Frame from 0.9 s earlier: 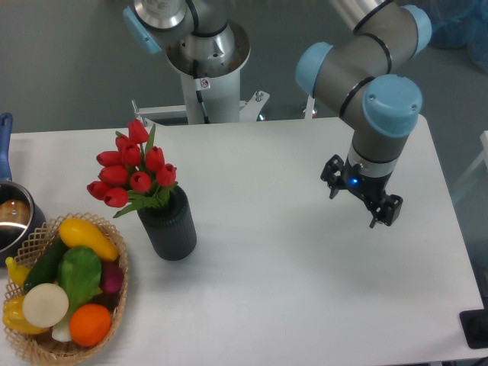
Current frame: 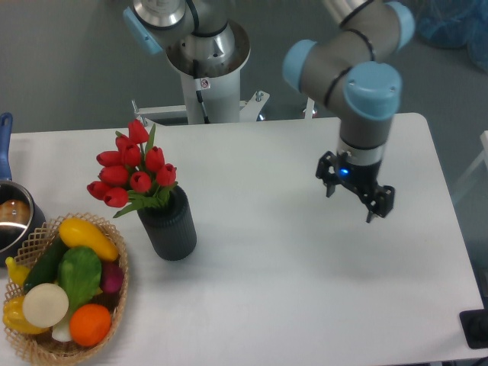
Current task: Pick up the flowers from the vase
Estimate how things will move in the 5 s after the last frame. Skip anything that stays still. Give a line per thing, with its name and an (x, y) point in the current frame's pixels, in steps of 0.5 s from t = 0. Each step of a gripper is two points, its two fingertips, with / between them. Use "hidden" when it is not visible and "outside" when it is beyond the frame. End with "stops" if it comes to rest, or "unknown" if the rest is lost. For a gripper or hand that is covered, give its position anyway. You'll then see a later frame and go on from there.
gripper: (374, 218)/(336, 195) (332, 207)/(298, 185) (320, 200)/(282, 183) (303, 210)/(264, 190) (295, 205)/(257, 185) (274, 215)/(236, 191) (255, 207)/(216, 177) (244, 200)/(205, 169) (199, 200)/(167, 167) (178, 200)/(150, 166) (162, 201)/(145, 178)

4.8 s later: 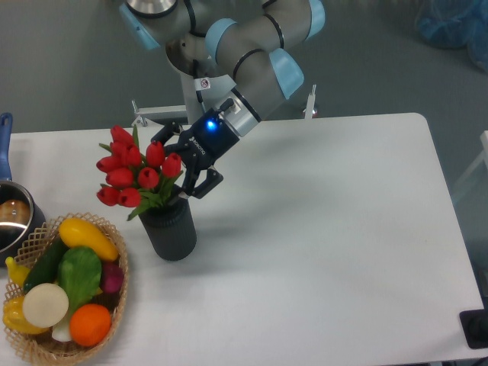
red tulip bouquet: (142, 177) (143, 179) (144, 174) (146, 164) (153, 151) (162, 139) (171, 126) (197, 133) (245, 163) (293, 194) (322, 220)
gripper: (171, 201)/(146, 169) (157, 197)/(149, 186) (161, 193)/(156, 186) (159, 180)/(153, 173) (165, 167)/(157, 159) (167, 161)/(159, 152) (176, 142)/(168, 133) (188, 134)/(180, 124) (250, 166)/(243, 163) (304, 202)/(297, 198) (351, 237)/(339, 232)

